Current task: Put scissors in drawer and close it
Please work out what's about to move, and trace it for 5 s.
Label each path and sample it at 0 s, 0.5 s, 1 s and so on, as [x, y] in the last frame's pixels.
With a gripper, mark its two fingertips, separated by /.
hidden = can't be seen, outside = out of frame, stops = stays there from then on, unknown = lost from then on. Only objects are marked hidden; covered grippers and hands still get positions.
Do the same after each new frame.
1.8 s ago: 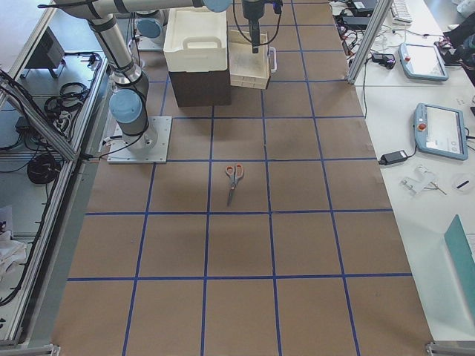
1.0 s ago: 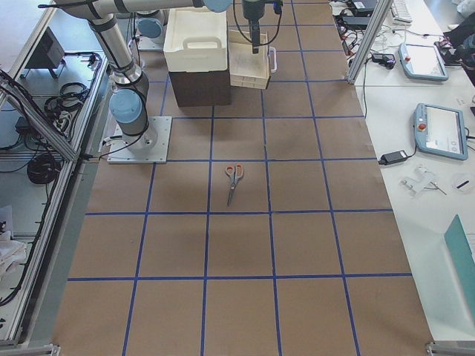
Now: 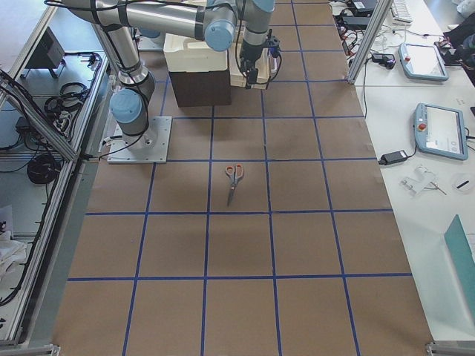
robot's right gripper: [242, 72]/[247, 88] [235, 105]/[244, 123] [231, 133]/[245, 149] [223, 164]/[241, 176] [219, 175]/[239, 181] [219, 181]/[240, 183] [221, 185]/[241, 186] stops

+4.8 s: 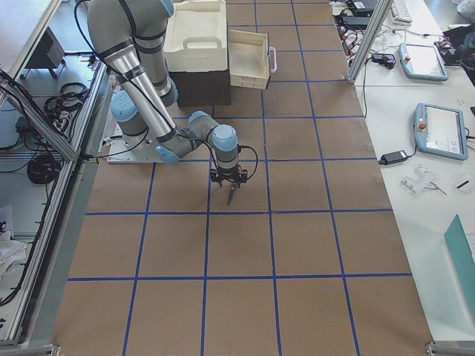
orange-handled scissors: [234, 182] [234, 182] [234, 182] [234, 182] [234, 182] [234, 182] [234, 182] [234, 183] [235, 184] [246, 169] [261, 149]
robot's right gripper: [222, 185]/[238, 186] [223, 186]/[238, 186] [224, 185]/[238, 186] [224, 184]/[238, 185] [226, 185]/[238, 185] [225, 185]/[238, 185] [226, 185]/[238, 185] [229, 185]/[236, 186] [231, 186]/[238, 187] [237, 184]/[244, 185] [256, 156]/[263, 157]

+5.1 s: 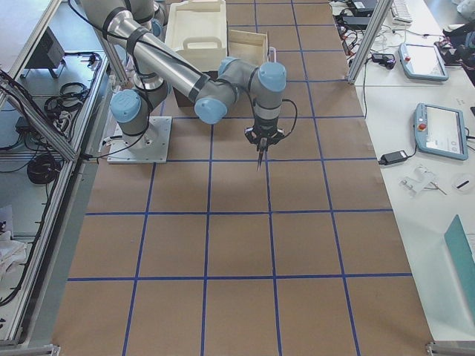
orange-handled scissors: [263, 147] [261, 113] [258, 79] [256, 54] [253, 53] [249, 53] [247, 54] stops
robot's right gripper: [258, 152]/[265, 152] [268, 107]/[275, 108] [261, 74]/[268, 74] [253, 56]/[259, 56] [248, 53]/[254, 53] [246, 54]/[251, 55] [244, 55]/[250, 55] [240, 54]/[253, 55] [241, 51]/[260, 51] [248, 42]/[267, 43] [248, 41]/[266, 47]

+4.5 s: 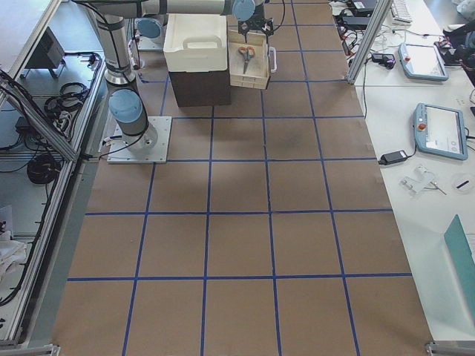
robot's left gripper: outside outside outside outside/[287, 9] [295, 15]/[295, 26] [295, 34]/[295, 45] [291, 45]/[291, 55] [285, 47]/[285, 57] [281, 47]/[281, 56] [278, 46]/[277, 55] [275, 44]/[275, 53]
robot's right gripper: [248, 42]/[267, 43] [248, 41]/[266, 47] [244, 43]/[255, 55] [249, 36]/[251, 51] [253, 35]/[255, 51] [253, 37]/[254, 53] stops

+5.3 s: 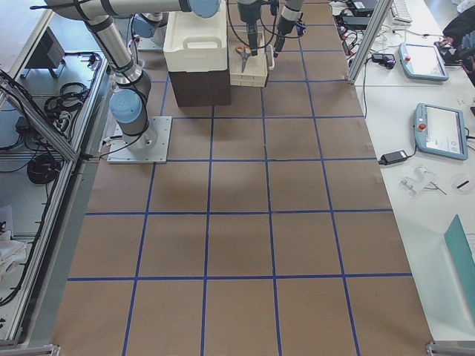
orange-handled scissors: [243, 57] [242, 57] [239, 56] [237, 56] [234, 56] [230, 56] hidden hidden hidden hidden hidden
wooden drawer with white handle: [247, 58] [245, 57] [243, 56] [240, 56] [237, 56] [234, 56] [230, 56] [226, 56] [223, 56] [218, 56] [213, 56]
robot's left gripper: [274, 42]/[274, 51] [272, 39]/[272, 48] [269, 37]/[269, 46] [266, 35]/[266, 44] [262, 34]/[262, 44] [260, 32]/[259, 42] [257, 32]/[256, 42] [254, 31]/[253, 41] [249, 30]/[248, 40] [244, 29]/[243, 39] [240, 28]/[238, 39]

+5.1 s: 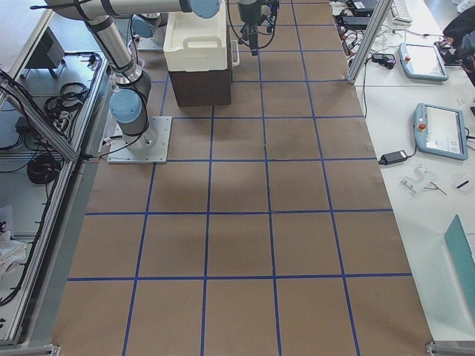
robot's left gripper: [239, 28]/[238, 39] [236, 28]/[234, 38] [235, 28]/[233, 38] [238, 22]/[236, 33] [252, 1]/[252, 12] outside outside outside outside outside outside

